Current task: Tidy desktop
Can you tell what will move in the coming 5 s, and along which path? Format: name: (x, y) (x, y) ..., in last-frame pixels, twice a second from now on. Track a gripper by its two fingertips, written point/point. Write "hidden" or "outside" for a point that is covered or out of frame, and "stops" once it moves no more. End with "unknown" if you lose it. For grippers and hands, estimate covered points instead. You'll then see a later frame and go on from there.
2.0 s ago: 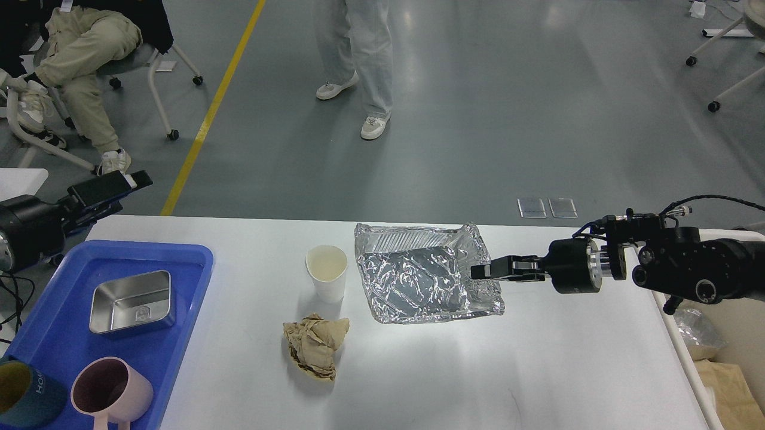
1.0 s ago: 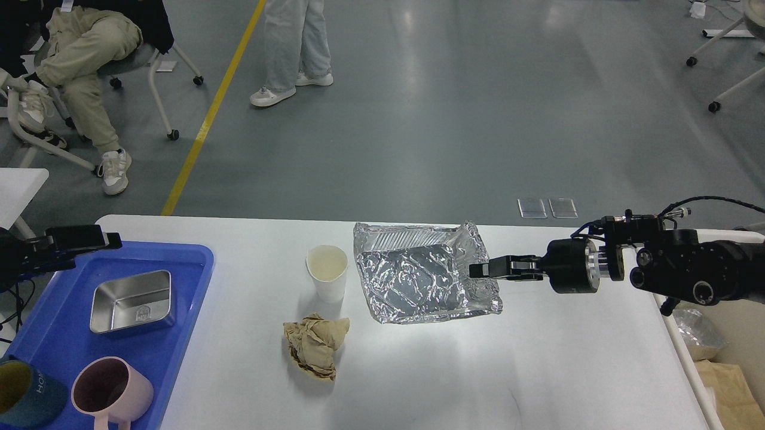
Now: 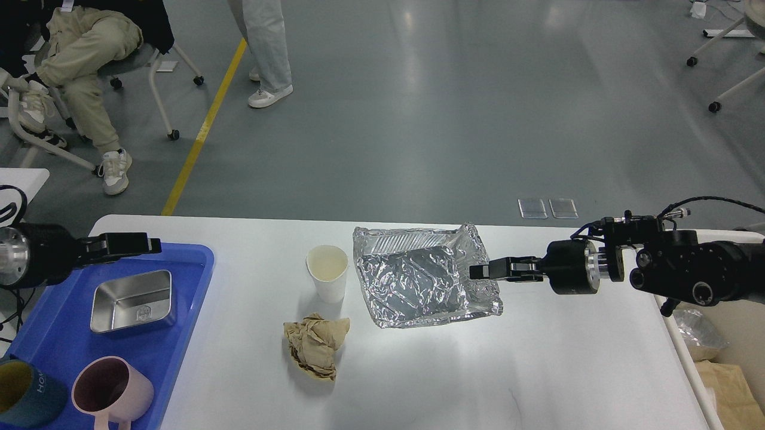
white paper cup: (327, 274) (327, 274) (327, 274) (327, 274) (326, 276) (315, 277) (298, 265) (250, 210) (284, 159) (409, 162) (445, 195)
robot's left gripper: (160, 243)/(116, 253) (266, 227)/(226, 224) (323, 245)/(286, 235) (323, 256)/(295, 246) (310, 260)/(300, 256) (302, 265)/(302, 265) (298, 257)/(298, 257) (217, 205)/(217, 205) (221, 116)/(221, 116) (387, 133)/(387, 133) (431, 163)/(431, 163)

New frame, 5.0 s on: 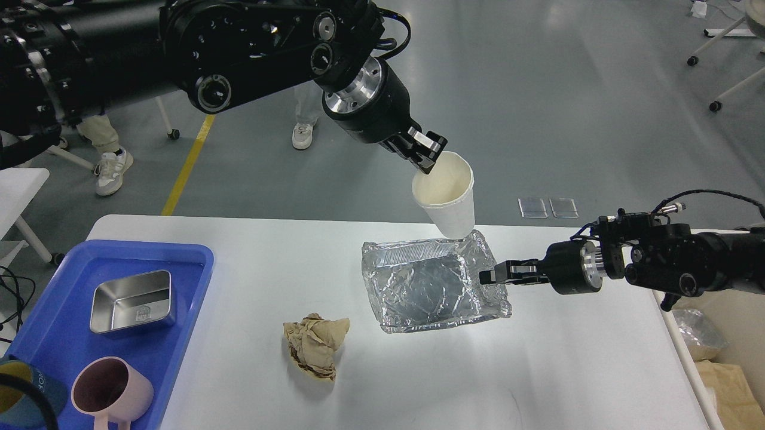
white paper cup: (445, 193) (451, 225) (456, 238) (458, 249) (465, 250) (466, 247) (473, 250) (473, 252) (473, 257) stops
robot's left gripper: (431, 163)/(431, 163) (439, 193)/(439, 193) (439, 208)/(438, 207) (446, 219)/(444, 217) (462, 219)/(448, 211) (485, 205)/(451, 184) (426, 162)/(391, 147) (249, 175)/(215, 173) (227, 210)/(194, 201) (172, 239)/(138, 237) (90, 255)/(50, 261)
robot's right gripper: (476, 278)/(476, 278) (488, 273)/(488, 273) (488, 268)/(488, 268) (487, 269)/(487, 269) (484, 268)/(484, 268) (484, 267)/(484, 267) (485, 267)/(485, 267) (482, 267)/(482, 267) stops

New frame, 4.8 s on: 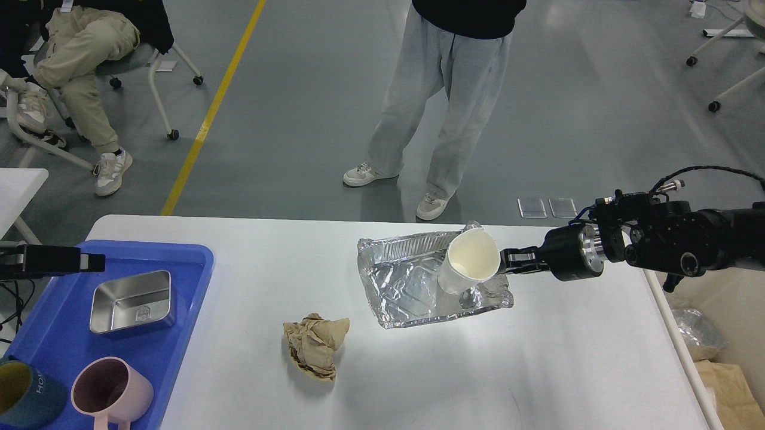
crumpled brown paper: (316, 345) (316, 345) (316, 345) (316, 345) (328, 345) (320, 350) (267, 288) (217, 195) (272, 187) (354, 223) (388, 246)
robot's left gripper: (113, 261)/(75, 264) (123, 251)/(85, 254) (250, 298)/(218, 289) (305, 325)/(276, 311) (322, 341)/(305, 330) (310, 340)/(310, 340) (263, 286)/(263, 286) (199, 174)/(199, 174) (243, 158)/(243, 158) (347, 214)/(347, 214) (383, 238)/(381, 237)

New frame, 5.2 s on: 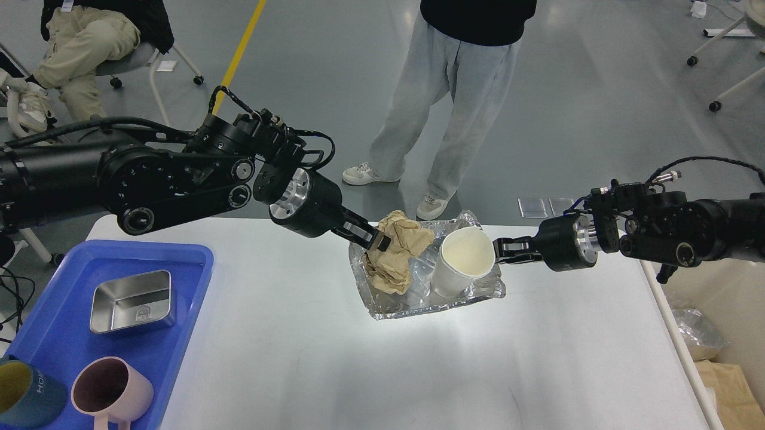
aluminum foil tray: (424, 266) (422, 271) (464, 259) (507, 248) (575, 243) (660, 258) (725, 261) (751, 280) (763, 314) (741, 391) (715, 378)
white paper cup: (464, 262) (464, 263) (504, 255) (545, 246) (616, 247) (698, 268) (756, 287) (764, 310) (760, 340) (718, 369) hidden
crumpled brown paper: (396, 252) (409, 272) (446, 267) (484, 262) (547, 249) (633, 250) (711, 248) (741, 263) (758, 306) (738, 412) (700, 359)
robot's left gripper: (390, 241)/(382, 236) (406, 238)/(379, 223) (423, 219)/(392, 206) (395, 144)/(365, 147) (312, 102)/(292, 124) (275, 113)/(262, 139) (265, 124)/(255, 152) (248, 134)/(240, 163) (211, 134)/(207, 165) (202, 140)/(199, 172) (178, 127)/(177, 164)
robot's right gripper: (470, 259)/(470, 259) (470, 257)/(470, 257) (475, 257)/(475, 257) (529, 253)/(529, 253) (622, 240)/(622, 240) (729, 284)/(729, 284) outside outside outside outside outside

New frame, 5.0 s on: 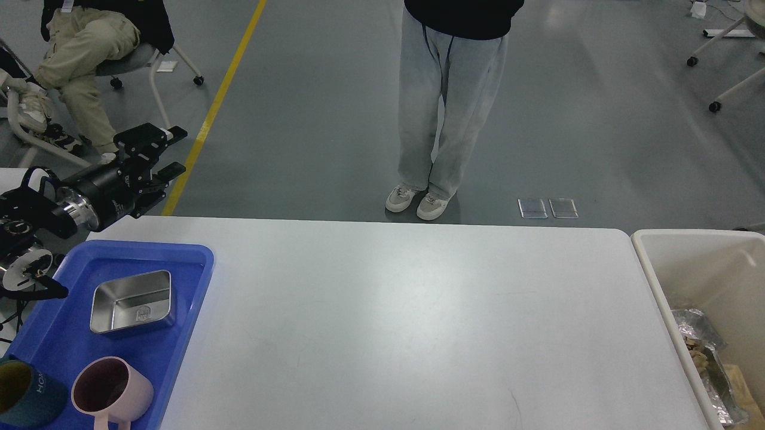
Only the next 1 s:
robot's left gripper: (185, 131)/(183, 166) (70, 88)/(81, 134) (25, 74)/(70, 120)
robot's right gripper: outside (745, 171)/(723, 213) (625, 115)/(583, 148)

